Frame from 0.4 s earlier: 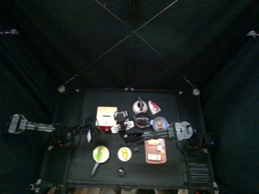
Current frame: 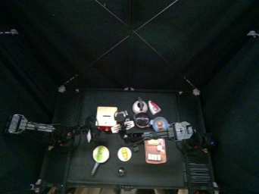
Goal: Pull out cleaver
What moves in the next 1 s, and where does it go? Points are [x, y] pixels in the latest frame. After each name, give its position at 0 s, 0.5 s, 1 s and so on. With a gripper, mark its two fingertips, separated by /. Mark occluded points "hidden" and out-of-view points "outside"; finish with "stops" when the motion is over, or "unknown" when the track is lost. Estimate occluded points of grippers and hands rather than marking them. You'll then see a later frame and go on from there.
robot's right gripper: [118, 119]/[122, 118] [118, 122]/[122, 121] [119, 127]/[123, 125]

